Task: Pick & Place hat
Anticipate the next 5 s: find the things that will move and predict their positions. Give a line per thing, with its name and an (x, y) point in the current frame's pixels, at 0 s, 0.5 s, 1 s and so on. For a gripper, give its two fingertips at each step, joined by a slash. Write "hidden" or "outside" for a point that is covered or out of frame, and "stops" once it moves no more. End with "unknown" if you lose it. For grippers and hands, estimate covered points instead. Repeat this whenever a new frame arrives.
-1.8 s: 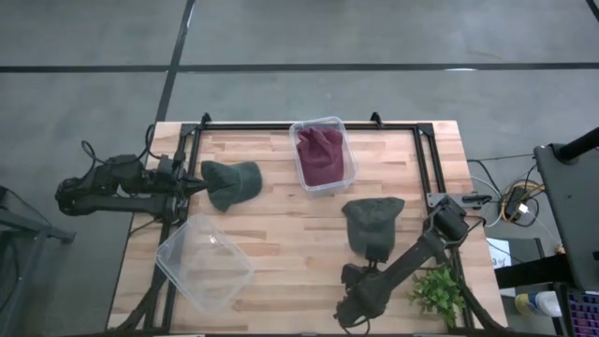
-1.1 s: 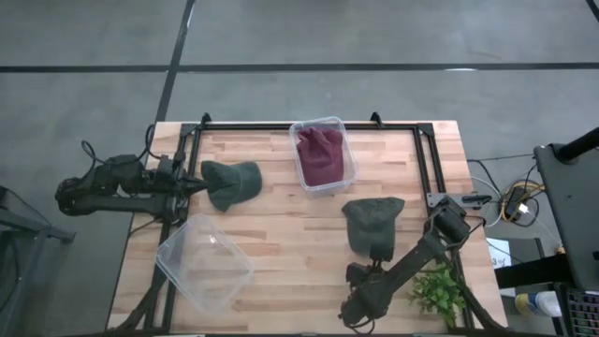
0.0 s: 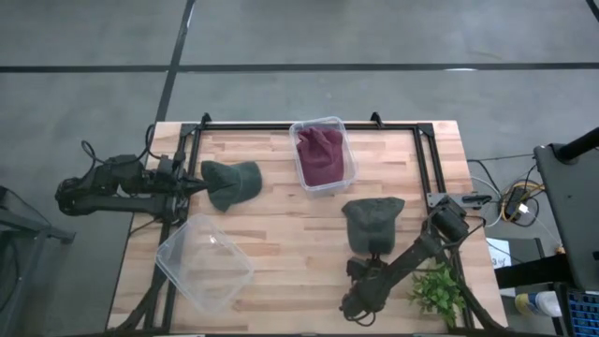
dark green baseball cap: (372, 226) (372, 226) (372, 226) (372, 226) (371, 225) (370, 223) (356, 234) (324, 238) (300, 234) (259, 258) (234, 255)
robot's left gripper: (210, 186)/(210, 186) (210, 186)/(210, 186) (210, 186)/(210, 186) (210, 186)/(210, 186) (210, 186)/(210, 186) (210, 186)/(210, 186) (210, 186)/(210, 186) (210, 186)/(210, 186) (209, 186)/(209, 186) (200, 183)/(200, 183) (196, 188)/(196, 188)
robot's right gripper: (377, 265)/(379, 246) (377, 259)/(379, 241) (377, 256)/(379, 239) (380, 253)/(382, 236) (380, 250)/(382, 239) (384, 247)/(385, 243) (378, 251)/(378, 250) (365, 250)/(365, 250) (343, 242)/(343, 241) (304, 254)/(305, 254) (277, 248)/(277, 247)

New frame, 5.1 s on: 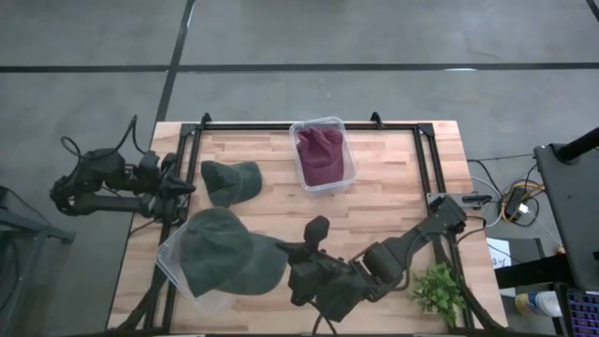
dark green baseball cap: (230, 253) (240, 211) (250, 169) (259, 127) (260, 124) (260, 120) (260, 117) (267, 106) (267, 104) (266, 108) (265, 116)
robot's left gripper: (195, 190)/(195, 190) (190, 183)/(190, 183) (211, 186)/(211, 186) (232, 163)/(232, 163) (235, 163)/(235, 163) (242, 164)/(242, 166) (238, 149)/(236, 148) (236, 157)/(234, 157) (242, 150)/(240, 148) (247, 143)/(245, 142) (248, 134)/(246, 133)
robot's right gripper: (277, 246)/(277, 245) (292, 194)/(292, 194) (292, 157)/(292, 157) (293, 144)/(293, 144) (294, 139)/(294, 139) (294, 139)/(294, 139) (295, 136)/(295, 136) (301, 123)/(301, 123) (301, 122)/(301, 121) (300, 124)/(300, 124) (298, 134)/(298, 134)

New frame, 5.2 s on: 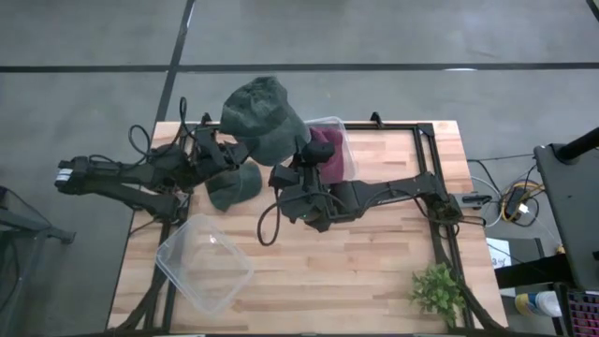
dark green baseball cap: (264, 120) (260, 122) (254, 123) (237, 124) (224, 144) (217, 180) (213, 215) (209, 246) (204, 262) (203, 257) (204, 253)
robot's left gripper: (251, 136)/(249, 135) (248, 137)/(248, 137) (241, 134)/(241, 134) (221, 126)/(221, 126) (213, 159)/(213, 159) (217, 192)/(216, 192) (208, 228)/(208, 228) (199, 268)/(199, 268) (196, 291)/(196, 291) (201, 286)/(201, 286) (193, 275)/(193, 275)
robot's right gripper: (297, 137)/(297, 136) (296, 138)/(296, 138) (295, 143)/(297, 140) (293, 152)/(300, 145) (306, 158)/(315, 151) (316, 154)/(325, 146) (336, 152)/(345, 143) (338, 155)/(346, 145) (336, 164)/(343, 154) (335, 169)/(342, 159) (335, 171)/(342, 160)

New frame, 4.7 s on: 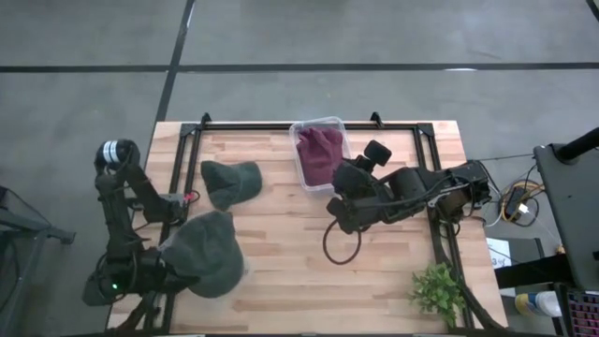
dark green baseball cap: (203, 255) (204, 251) (204, 255) (204, 257) (205, 259) (204, 268) (200, 269) (198, 265) stops
robot's left gripper: (196, 279)/(195, 279) (194, 274)/(194, 274) (194, 276)/(193, 277) (194, 276)/(193, 278) (195, 278)/(191, 284) (186, 286)/(181, 292) (181, 278)/(176, 285) (178, 267)/(172, 275) (182, 267)/(177, 275) (171, 273)/(165, 281) (175, 282)/(168, 289)

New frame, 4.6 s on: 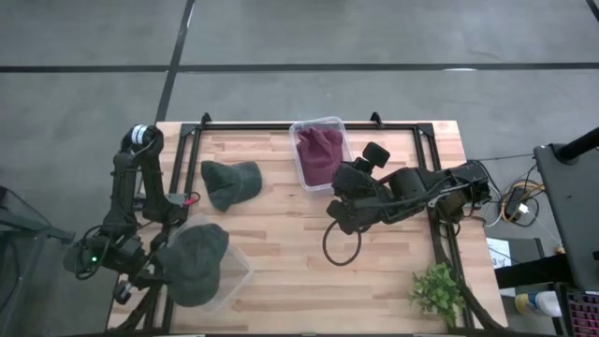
dark green baseball cap: (192, 263) (195, 265) (198, 266) (198, 266) (202, 265) stops
robot's left gripper: (171, 273)/(165, 282) (176, 283)/(169, 289) (176, 268)/(170, 275) (159, 266)/(150, 274) (160, 264)/(152, 272) (161, 298)/(153, 302) (167, 302)/(159, 307) (182, 286)/(176, 289) (185, 229)/(179, 235) (193, 250)/(191, 253) (178, 275)/(180, 277)

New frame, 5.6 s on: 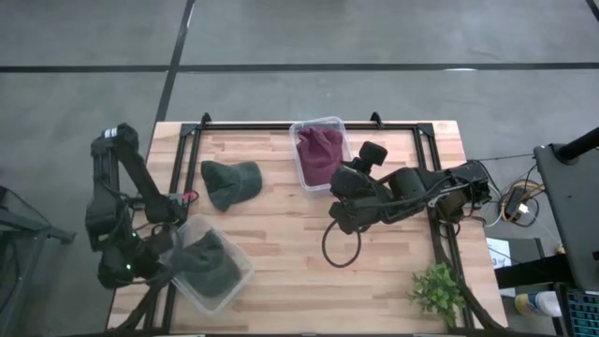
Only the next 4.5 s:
dark green baseball cap: (206, 265) (210, 264) (213, 263) (222, 261) (228, 261) stops
clear plastic bin: (205, 265) (208, 264) (212, 263) (222, 261) (228, 259) stops
robot's left gripper: (154, 279)/(159, 284) (148, 274)/(153, 279) (155, 257)/(160, 262) (174, 251)/(178, 256) (190, 256)/(194, 260) (188, 248)/(192, 253) (196, 201)/(195, 207) (191, 187)/(189, 194) (186, 204)/(180, 213) (184, 215)/(177, 223)
robot's right gripper: (334, 174)/(340, 163) (334, 174)/(340, 163) (333, 174)/(339, 163) (333, 174)/(339, 163) (333, 174)/(339, 163) (333, 177)/(338, 166) (288, 179)/(292, 167) (260, 169)/(265, 160) (240, 169)/(245, 160) (249, 170)/(256, 165)

